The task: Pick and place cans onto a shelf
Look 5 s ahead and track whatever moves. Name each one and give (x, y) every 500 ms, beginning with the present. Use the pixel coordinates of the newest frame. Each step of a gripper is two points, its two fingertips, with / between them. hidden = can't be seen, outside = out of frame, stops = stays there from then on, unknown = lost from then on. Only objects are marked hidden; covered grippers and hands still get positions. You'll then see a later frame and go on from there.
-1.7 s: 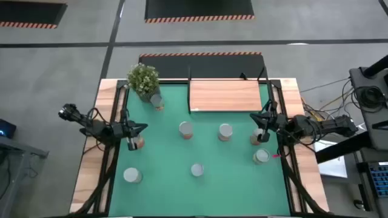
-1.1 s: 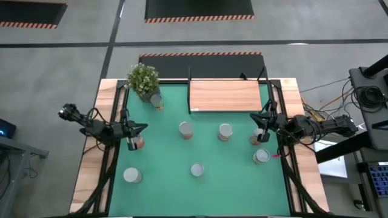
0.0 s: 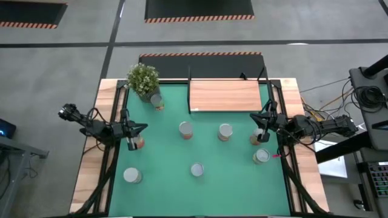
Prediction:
robot's left gripper: (147, 125)/(147, 125) (147, 125)/(147, 125) (147, 127)/(147, 127) (138, 121)/(138, 121) (132, 120)/(132, 120) (137, 124)/(137, 124) (142, 126)/(142, 126) (148, 129)/(148, 129) (146, 126)/(146, 126) stops
robot's right gripper: (245, 117)/(245, 117) (245, 117)/(245, 117) (246, 117)/(246, 117) (247, 115)/(247, 115) (235, 115)/(235, 114) (229, 120)/(229, 119) (230, 126)/(230, 126) (230, 127)/(230, 124) (226, 135)/(230, 122) (224, 137)/(228, 124) (224, 136)/(227, 126)

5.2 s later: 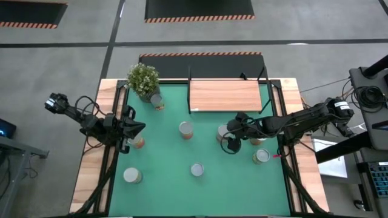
tin can with orange label: (223, 134) (214, 120) (202, 102) (206, 87) (204, 84) stops
robot's right gripper: (223, 136)/(226, 126) (215, 125)/(219, 114) (201, 103)/(205, 92) (205, 87)/(208, 78) (203, 83)/(207, 74) (203, 83)/(207, 74) (203, 83)/(207, 73) (207, 89)/(210, 80) (208, 89)/(208, 88) (205, 90)/(205, 90) (204, 86)/(204, 86)

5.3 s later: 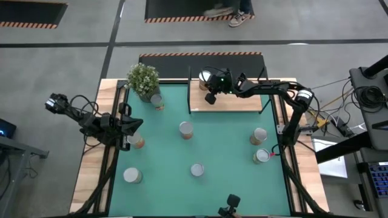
robot's right gripper: (205, 85)/(205, 85) (206, 84)/(206, 84) (202, 101)/(202, 101) (198, 128)/(198, 128) (193, 134)/(193, 134) (192, 134)/(192, 132) (191, 135)/(195, 124) (191, 137)/(196, 124) (183, 136)/(188, 124) (183, 133)/(187, 124) (188, 134)/(191, 124)

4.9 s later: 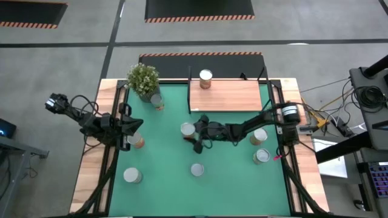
tin can with orange label: (188, 131) (206, 112) (209, 100) (207, 100) (208, 98) (208, 98) (208, 98) (208, 98) (211, 95) stops
robot's right gripper: (185, 136)/(188, 126) (204, 114)/(208, 104) (204, 103)/(209, 95) (203, 102)/(208, 94) (203, 103)/(210, 93) (206, 102)/(213, 93) (213, 109)/(217, 101) (208, 108)/(208, 108) (212, 102)/(212, 102) (219, 94)/(219, 94) (217, 91)/(217, 91)

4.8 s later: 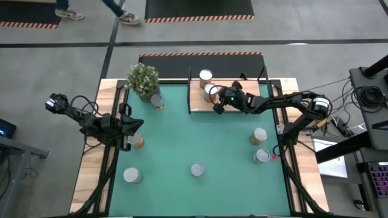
robot's left gripper: (144, 122)/(144, 122) (144, 122)/(144, 122) (144, 122)/(144, 122) (144, 122)/(144, 122) (144, 122)/(144, 122) (144, 122)/(144, 122) (144, 122)/(144, 122) (145, 122)/(145, 122) (162, 130)/(162, 130) (152, 137)/(152, 137) (133, 140)/(133, 140)
robot's right gripper: (217, 93)/(218, 92) (215, 91)/(215, 90) (214, 90)/(214, 90) (216, 95)/(216, 95) (207, 102)/(207, 102) (207, 99)/(207, 98) (207, 98)/(207, 97) (204, 107)/(204, 107) (210, 120)/(210, 119) (221, 118)/(221, 118) (222, 118)/(222, 118)

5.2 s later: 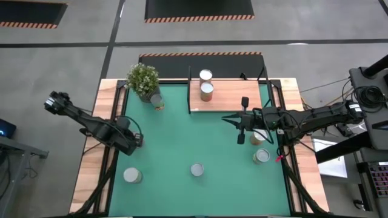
tin can with orange label: (136, 140) (136, 140) (136, 140) hidden hidden hidden hidden hidden (169, 137) (190, 129) hidden
robot's left gripper: (131, 139)/(131, 139) (126, 137)/(134, 139) (124, 136)/(138, 139) (125, 136)/(138, 139) (126, 136)/(139, 139) (126, 137)/(140, 139) (128, 138)/(141, 141) (132, 138)/(143, 140) (159, 134)/(170, 139) (183, 126)/(194, 134) (200, 113)/(211, 120)
robot's right gripper: (222, 118)/(222, 118) (221, 119)/(222, 119) (221, 119)/(221, 119) (221, 119)/(221, 119) (221, 119)/(221, 119) (221, 120)/(222, 119) (221, 120)/(222, 119) (222, 120)/(222, 119) (229, 116)/(229, 115) (240, 115)/(240, 115) (242, 117)/(242, 116)

